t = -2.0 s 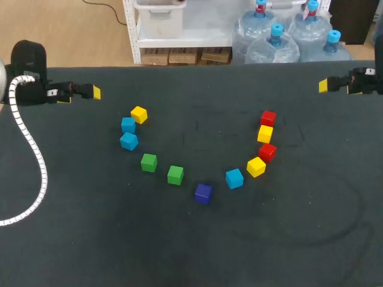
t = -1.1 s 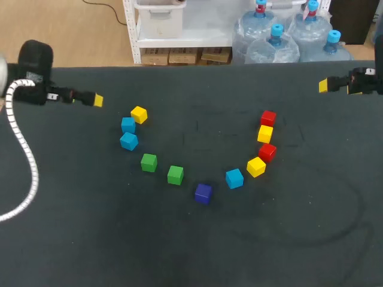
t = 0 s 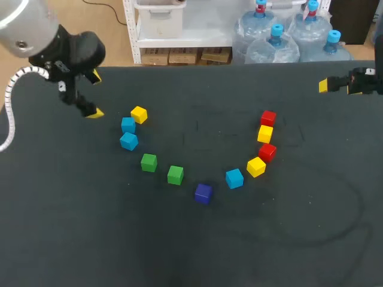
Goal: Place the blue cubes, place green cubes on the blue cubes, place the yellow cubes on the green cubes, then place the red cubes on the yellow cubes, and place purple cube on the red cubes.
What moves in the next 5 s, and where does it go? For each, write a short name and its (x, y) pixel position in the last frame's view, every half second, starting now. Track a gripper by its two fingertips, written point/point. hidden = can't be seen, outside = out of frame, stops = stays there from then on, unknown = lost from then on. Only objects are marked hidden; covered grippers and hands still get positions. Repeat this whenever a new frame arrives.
robot's left gripper: (97, 82)/(99, 113) (100, 104)/(83, 134) (103, 106)/(78, 132) (104, 112)/(81, 138) (124, 121)/(107, 146) (136, 125)/(116, 149) (138, 127)/(118, 149) (135, 130)/(116, 151) (131, 132)/(118, 147) (129, 136)/(122, 143) (131, 132)/(125, 139)

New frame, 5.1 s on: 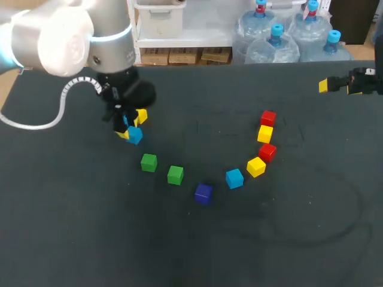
light blue cube: (134, 135) (155, 128) (179, 124) (187, 128) (196, 132) (199, 136) (202, 141) stops
robot's left gripper: (132, 129)/(126, 136) (152, 120)/(148, 128) (175, 119)/(174, 126) (183, 123)/(182, 131) (192, 126)/(191, 133) (195, 136)/(195, 144) (197, 135)/(197, 143) (197, 135)/(196, 143) (197, 135)/(197, 143) (197, 137)/(197, 144) (197, 133)/(197, 151)

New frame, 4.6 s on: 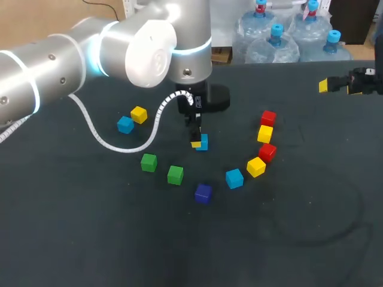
robot's left gripper: (197, 137)/(197, 145) (197, 131)/(197, 152) (198, 127)/(198, 150) (198, 126)/(198, 149) (198, 126)/(198, 148) (198, 125)/(198, 147) (198, 124)/(198, 146) (199, 123)/(199, 145) (183, 117)/(174, 138) (149, 111)/(135, 133) (128, 110)/(114, 133)

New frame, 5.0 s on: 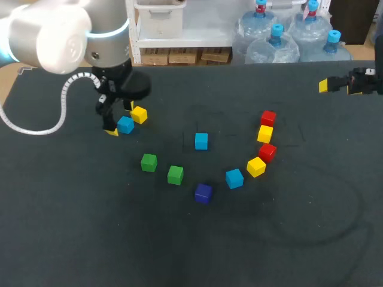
light blue cube: (126, 125) (126, 125) (126, 125) (126, 125) (126, 125) (126, 125) (135, 126) (149, 126) (162, 128) (170, 133) (177, 136)
robot's left gripper: (128, 110)/(114, 133) (124, 110)/(109, 132) (131, 113)/(115, 134) (135, 115)/(118, 136) (132, 117)/(120, 133) (129, 121)/(123, 128) (131, 119)/(126, 126) (144, 113)/(141, 121) (164, 122)/(162, 130) (169, 126)/(169, 134) (179, 130)/(178, 138)

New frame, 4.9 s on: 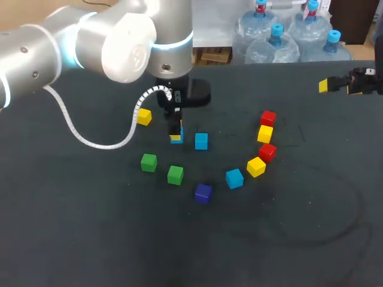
light blue cube: (177, 135) (179, 138) (182, 140) stops
robot's left gripper: (177, 129)/(176, 137) (182, 133)/(181, 141) (184, 135)/(183, 143) stops

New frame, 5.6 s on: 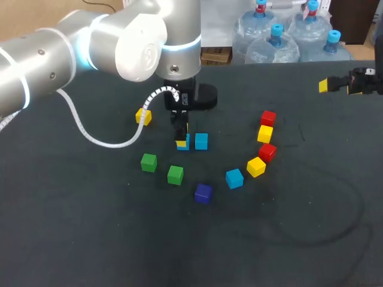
robot's left gripper: (184, 133)/(182, 144) (179, 115)/(173, 138) (151, 104)/(140, 126) (119, 96)/(104, 121) (102, 94)/(88, 121) (95, 94)/(83, 121) stops
robot's right gripper: (322, 89)/(349, 91) (322, 89)/(349, 91) (322, 89)/(349, 91) (322, 89)/(349, 91) (322, 89)/(349, 91) (322, 89)/(349, 91) (322, 89)/(349, 91) (308, 81)/(332, 67) (315, 73)/(328, 45) (321, 81)/(318, 48) (329, 81)/(311, 50)

